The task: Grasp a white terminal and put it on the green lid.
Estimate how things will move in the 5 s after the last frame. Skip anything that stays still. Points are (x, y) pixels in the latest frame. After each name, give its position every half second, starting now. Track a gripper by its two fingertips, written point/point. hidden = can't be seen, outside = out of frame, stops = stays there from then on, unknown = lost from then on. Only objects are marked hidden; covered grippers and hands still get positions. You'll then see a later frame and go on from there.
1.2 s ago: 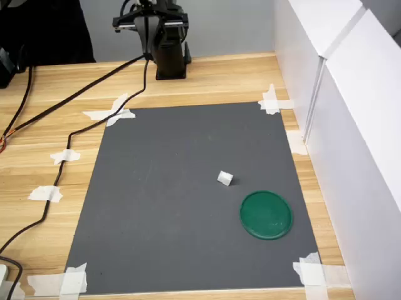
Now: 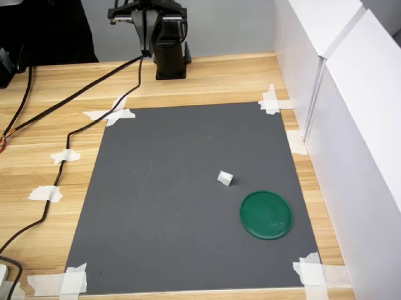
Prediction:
white terminal block: (225, 178) (225, 178) (225, 178) (225, 178) (225, 178) (225, 178) (225, 178) (225, 178) (229, 181) (249, 191) (264, 203)
gripper: (149, 56)/(149, 56) (153, 66)/(153, 66) (159, 67)/(152, 69) (187, 91)/(152, 101) (184, 137)/(145, 145) (238, 140)/(203, 152) (241, 163)/(208, 174) (241, 168)/(210, 179) (233, 172)/(219, 177) (260, 182)/(243, 190) (271, 188)/(257, 197)

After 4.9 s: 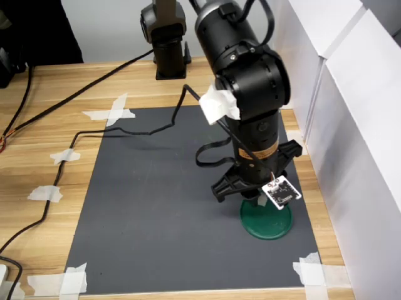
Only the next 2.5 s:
white terminal block: (264, 199) (262, 216) stops
gripper: (267, 189)/(253, 198) (275, 189)/(251, 206) (251, 165)/(249, 166) (133, 88)/(133, 88) (148, 48)/(148, 48) (153, 52)/(153, 52)

